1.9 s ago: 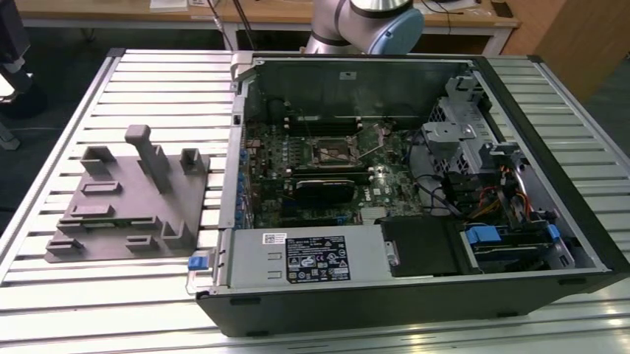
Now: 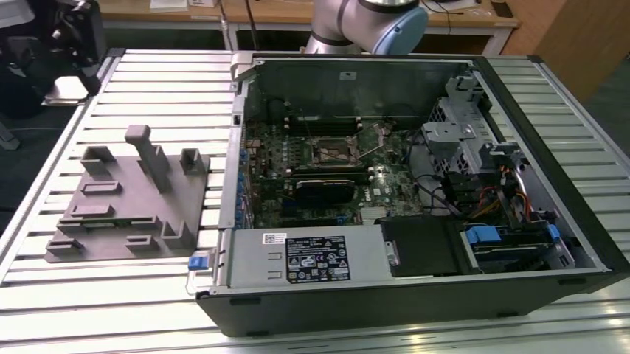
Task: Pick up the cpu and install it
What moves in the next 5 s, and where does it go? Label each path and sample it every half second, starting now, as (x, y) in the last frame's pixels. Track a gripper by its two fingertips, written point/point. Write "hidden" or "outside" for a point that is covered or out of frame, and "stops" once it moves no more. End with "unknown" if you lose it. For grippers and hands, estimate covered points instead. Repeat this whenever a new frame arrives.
square silver CPU: (65, 91) (87, 91) (110, 91) (131, 92) (151, 93) (171, 94) (191, 95) (211, 96) (230, 97) (246, 96) (260, 95)
gripper: (110, 104)/(72, 105) (130, 105)/(92, 105) (149, 105)/(112, 106) (168, 106)/(131, 106) (187, 106)/(150, 107) (205, 107)/(169, 107) (223, 108)/(188, 108) (241, 108)/(206, 109) (259, 109)/(225, 109) (273, 109)/(239, 109) (284, 106)/(251, 107)

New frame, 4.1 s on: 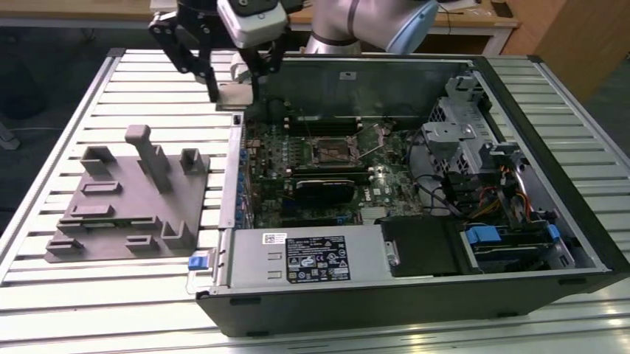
square silver CPU: (234, 97) (249, 96) (263, 94) (273, 94) (285, 92) (297, 91) (314, 92) (327, 93) (337, 93) stops
gripper: (262, 109)/(228, 109) (275, 108)/(242, 108) (285, 106)/(253, 106) (295, 104)/(262, 104) (305, 102)/(273, 103) (318, 102)/(287, 102) (334, 103)/(303, 103) (346, 103)/(316, 103) (351, 103)/(321, 104) stops

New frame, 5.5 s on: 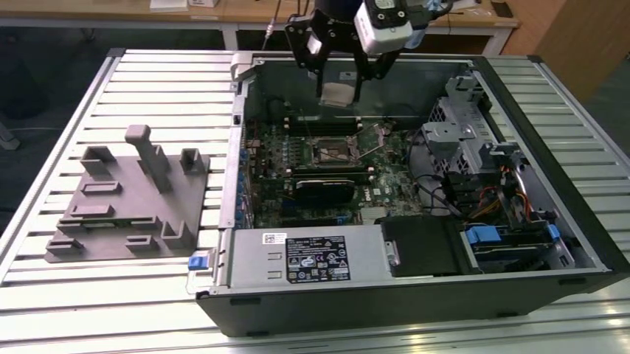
gripper: (352, 108)/(322, 103) (352, 109)/(323, 102) (352, 111)/(324, 102) (352, 113)/(325, 102) (352, 115)/(325, 103) (351, 116)/(326, 103) (351, 118)/(328, 104) (350, 120)/(329, 104) (349, 122)/(330, 105) stops

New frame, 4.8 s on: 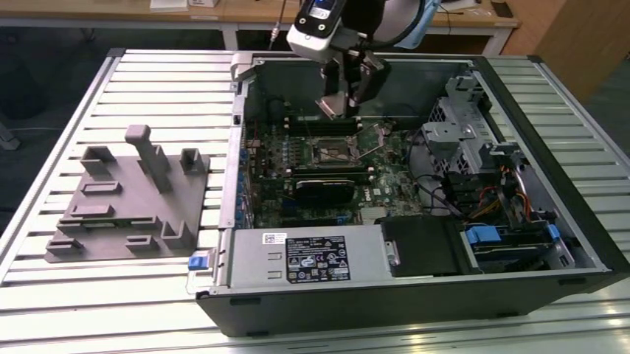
gripper: (347, 124)/(332, 106) (346, 126)/(333, 107) (345, 128)/(334, 108) (343, 129)/(335, 109) (342, 131)/(336, 111) (339, 129)/(336, 109) (338, 125)/(335, 106) (336, 123)/(333, 104) (336, 125)/(332, 106) (335, 128)/(332, 110) (336, 131)/(332, 112)

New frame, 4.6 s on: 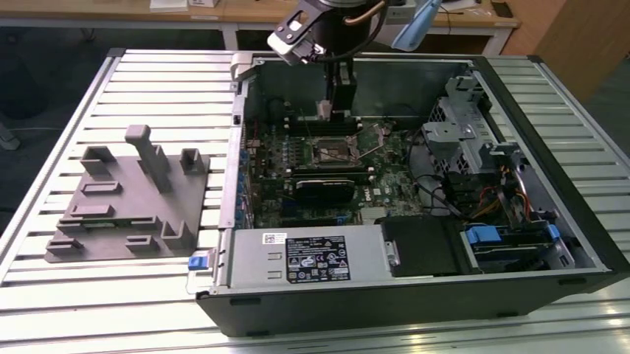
square silver CPU: (334, 111) (334, 113) (334, 116) (334, 118) (334, 120) (335, 122) (335, 124) (335, 125) (336, 127) stops
gripper: (336, 128)/(332, 110) (336, 131)/(332, 113) (336, 132)/(332, 115) (336, 135)/(332, 117) (336, 137)/(332, 119) (336, 139)/(332, 122) (336, 140)/(332, 122) (337, 141)/(333, 124) (338, 143)/(334, 125) stops

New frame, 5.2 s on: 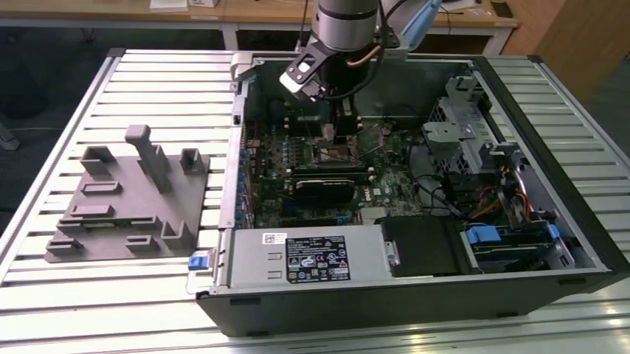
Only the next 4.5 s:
square silver CPU: (337, 133) (337, 135) (337, 138) (337, 141) (336, 144) (336, 146) stops
gripper: (338, 149)/(335, 131) (338, 151)/(334, 133) (337, 154)/(334, 136) (337, 156)/(334, 139) (336, 159)/(333, 142) (336, 161)/(333, 144) stops

